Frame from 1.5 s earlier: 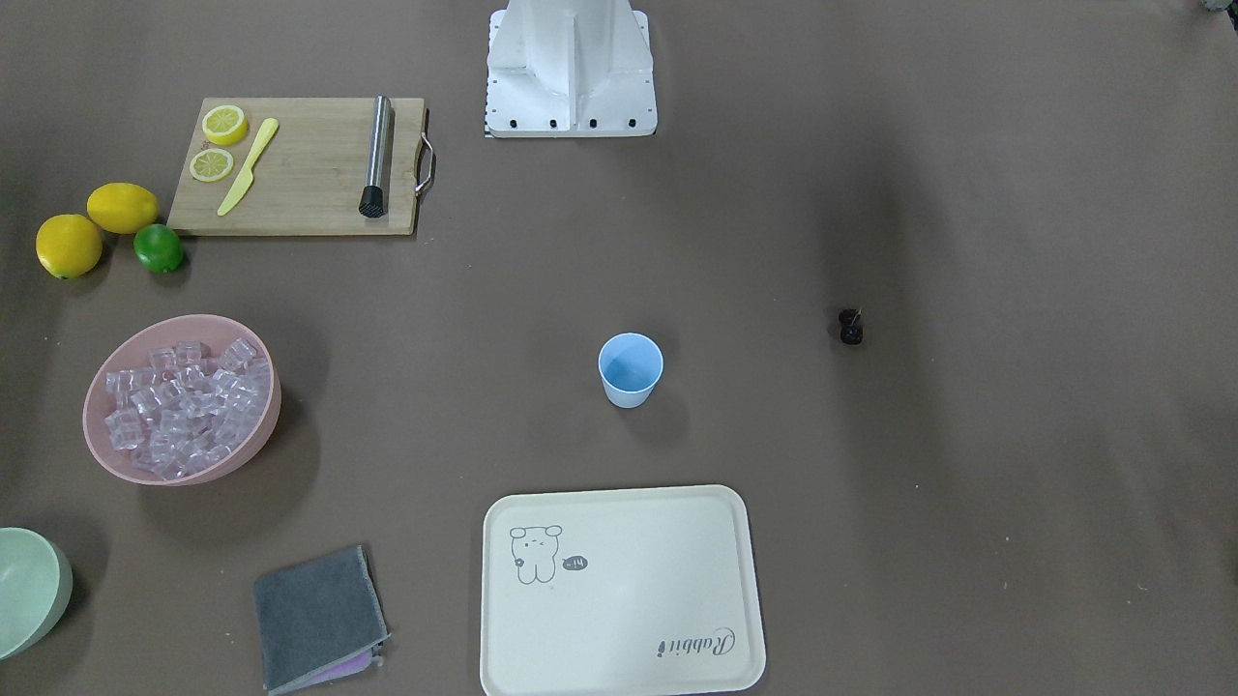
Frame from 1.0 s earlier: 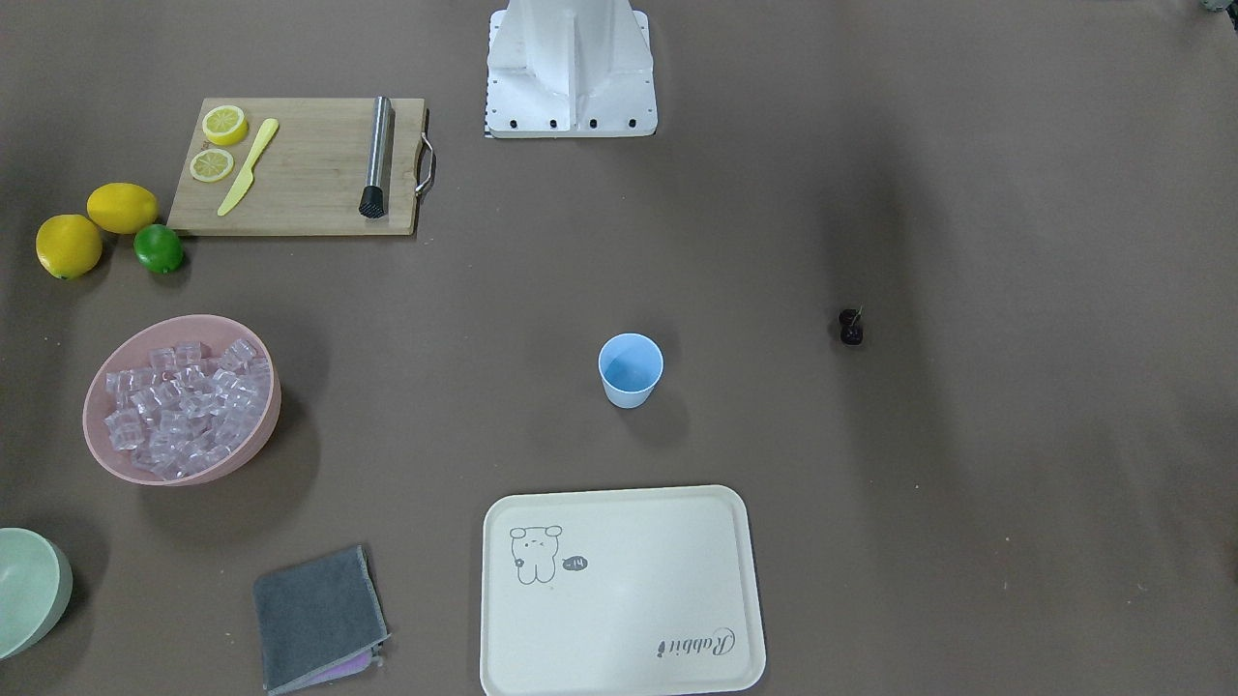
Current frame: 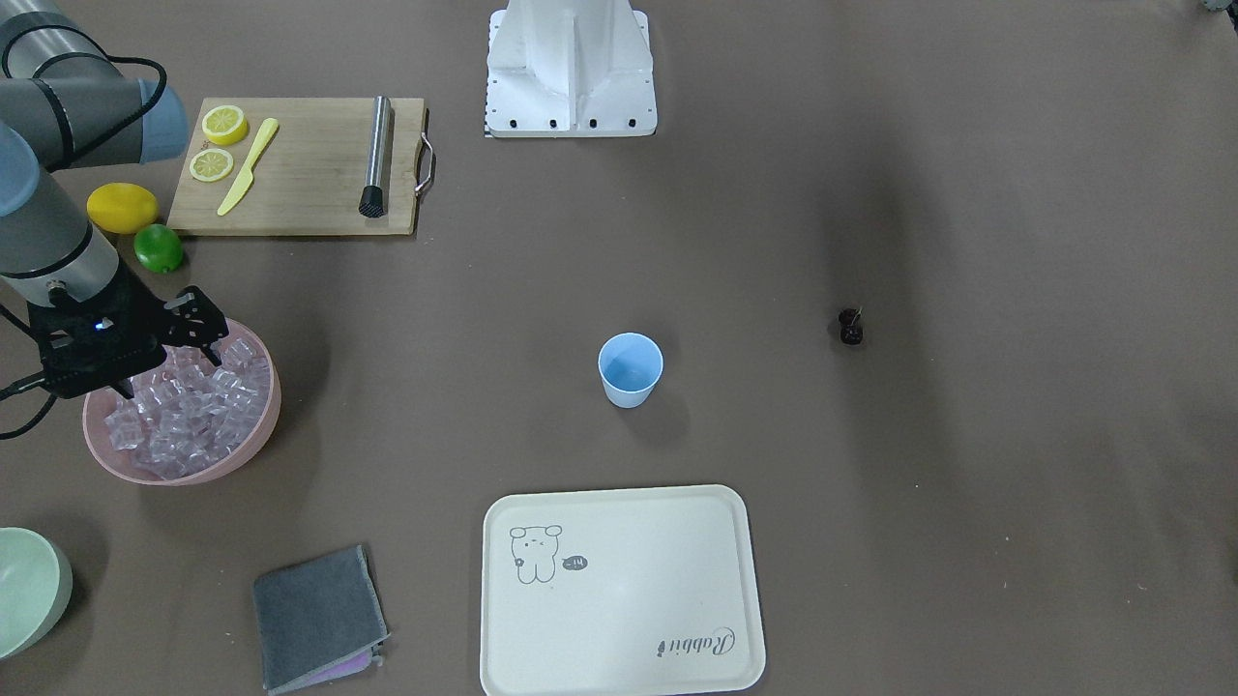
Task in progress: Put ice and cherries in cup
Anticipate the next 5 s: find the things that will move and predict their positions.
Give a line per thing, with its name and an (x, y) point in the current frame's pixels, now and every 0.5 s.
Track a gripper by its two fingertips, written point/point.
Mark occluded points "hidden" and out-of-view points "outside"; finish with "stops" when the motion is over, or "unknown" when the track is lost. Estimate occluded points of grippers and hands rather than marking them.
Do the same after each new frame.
clear ice cube: (220, 387) (220, 387) (220, 387) (236, 386) (298, 385) (360, 383) (464, 375) (581, 366) (630, 366) stops
robot's right gripper: (217, 362)/(136, 392) (228, 369)/(156, 401) (232, 374)/(180, 401) (245, 377)/(203, 402) (230, 391)/(212, 401) (328, 385)/(309, 394) (568, 363)/(550, 367) (648, 352)/(630, 355) (647, 362)/(607, 369) (491, 372)/(413, 392) (258, 376)/(177, 409)

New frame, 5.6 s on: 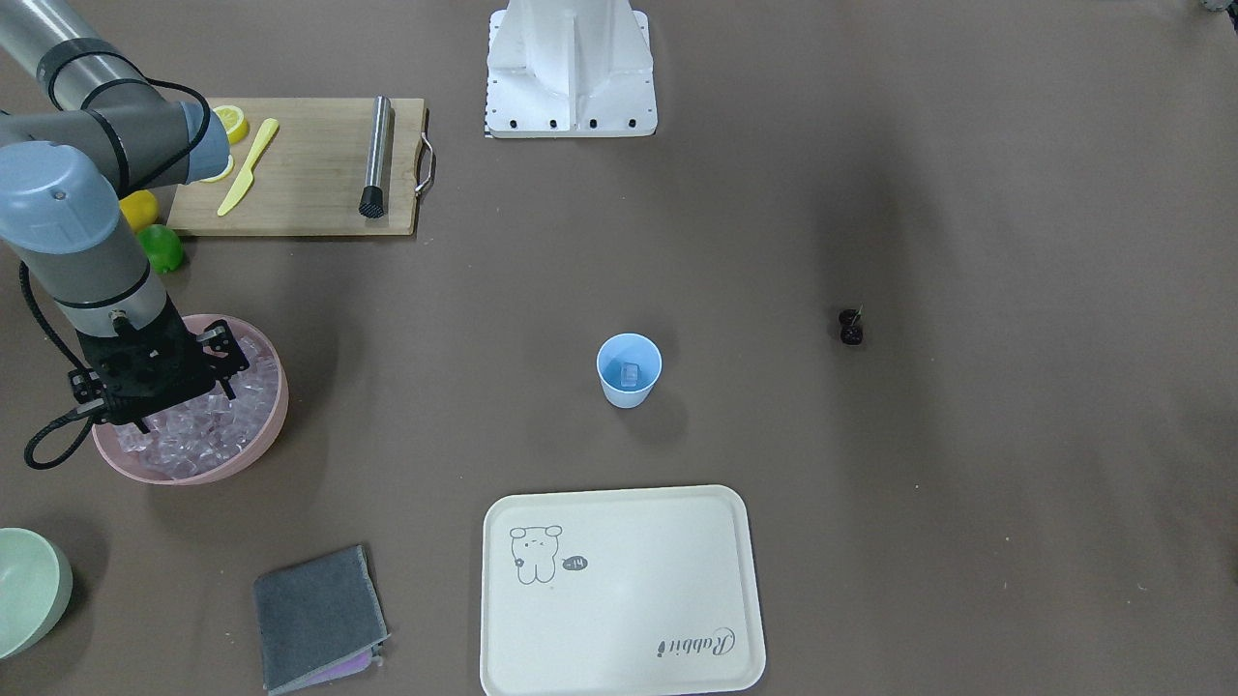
clear ice cube: (203, 410) (203, 410) (203, 410) (234, 390) (376, 363) (617, 349) (618, 360) stops
robot's left gripper: outside outside outside outside outside outside outside outside outside/(1227, 256) (1035, 309)/(971, 305) (927, 317)/(865, 310)
robot's right gripper: (229, 396)/(150, 426) (228, 400)/(155, 429) (225, 410)/(178, 430) (216, 386)/(172, 406) (425, 356)/(384, 369) (636, 346)/(597, 353) (656, 352)/(617, 360) (629, 339)/(555, 354) (435, 316)/(356, 339) (92, 329)/(0, 358) outside

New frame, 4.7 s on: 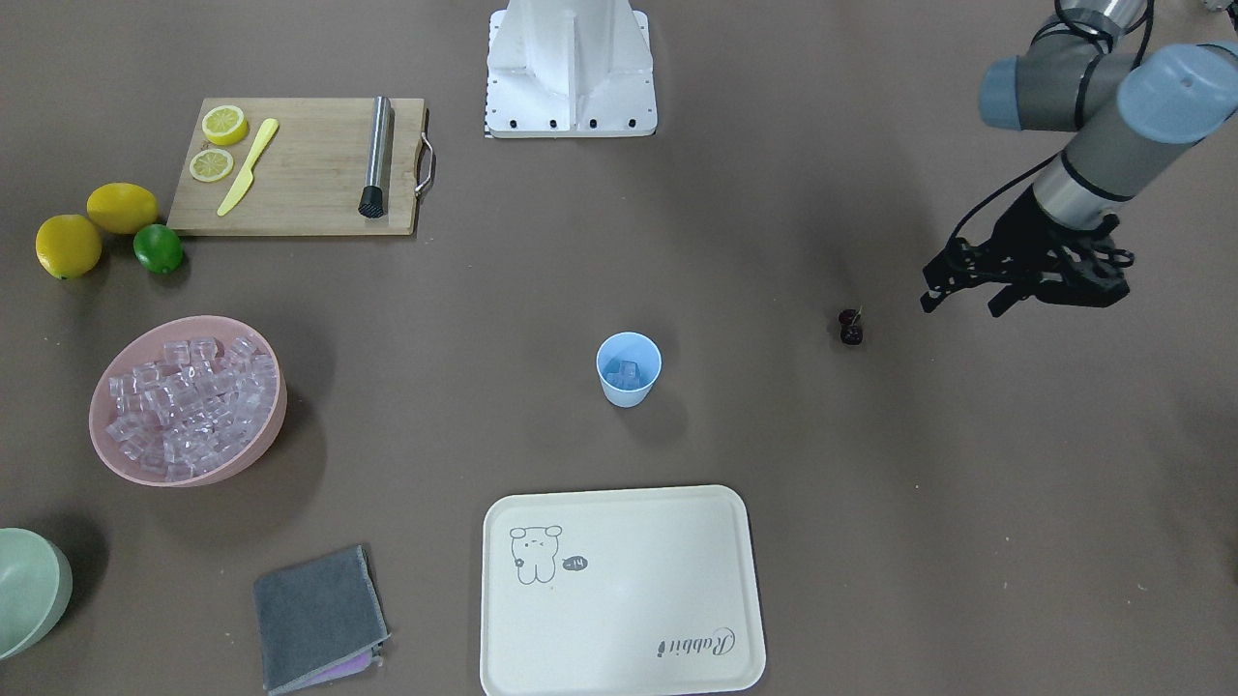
dark cherries: (849, 327) (849, 327) (849, 327) (849, 327) (846, 331) (825, 346) (773, 347) (690, 334) (647, 344) (632, 371) (631, 373)
robot's left gripper: (987, 313)/(925, 309) (910, 316)/(848, 309) (890, 320)/(830, 313) (873, 333)/(826, 329) (857, 335)/(834, 332) (847, 347)/(833, 346) (774, 354)/(758, 355) (679, 337)/(664, 339) (647, 346)/(632, 349) (655, 341)/(610, 347) (837, 304)/(773, 317)

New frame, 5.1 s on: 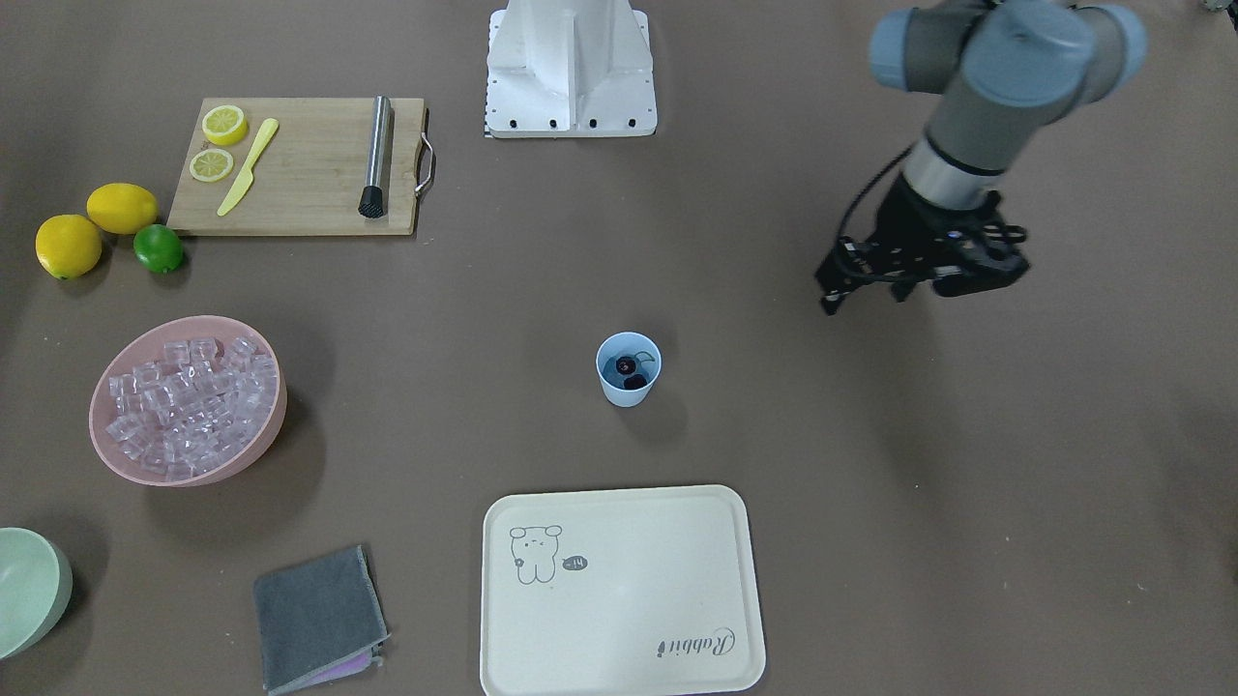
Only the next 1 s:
robot's left gripper: (888, 302)/(823, 314) outside/(1203, 318) outside

